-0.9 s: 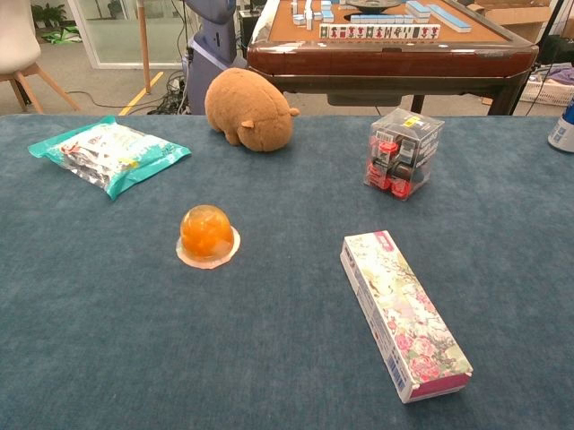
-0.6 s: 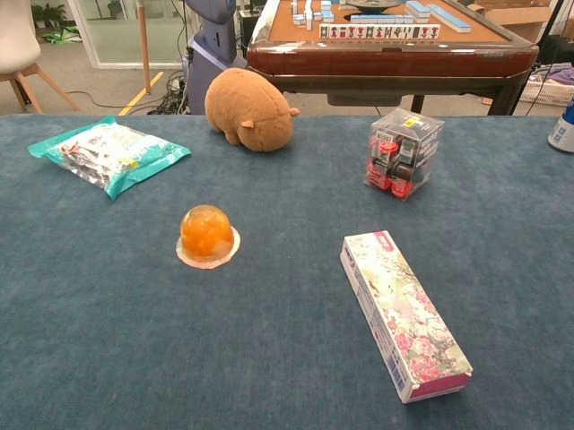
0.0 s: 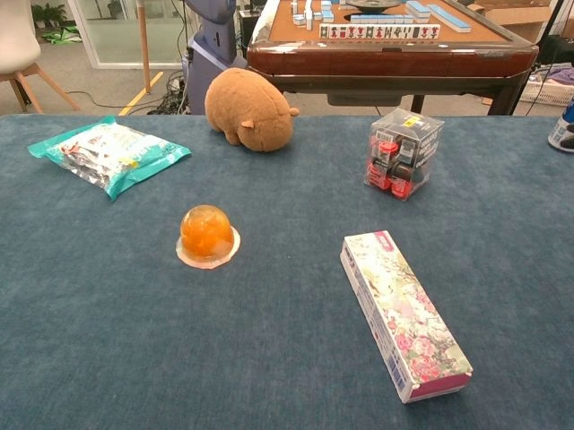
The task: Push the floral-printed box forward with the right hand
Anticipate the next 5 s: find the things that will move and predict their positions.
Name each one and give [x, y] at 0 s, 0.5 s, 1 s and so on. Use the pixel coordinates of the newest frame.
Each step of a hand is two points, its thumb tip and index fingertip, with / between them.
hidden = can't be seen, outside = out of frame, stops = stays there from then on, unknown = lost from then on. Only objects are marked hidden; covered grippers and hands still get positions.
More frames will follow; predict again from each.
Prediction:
floral-printed box: [402, 311] [402, 311] [402, 311] [400, 307] [393, 291] [383, 269] [370, 249] [352, 228] [335, 209] [324, 196] [323, 194]
five-fingered robot hand: [572, 282]/[560, 143] [512, 369]/[432, 222] [476, 392]/[392, 257] [443, 385]/[364, 259] [427, 360]/[357, 244] [420, 325]/[360, 217] [408, 295]/[356, 196] [387, 265]/[340, 170] [361, 245]/[321, 159] [343, 230]/[312, 142] [345, 226]/[309, 134]

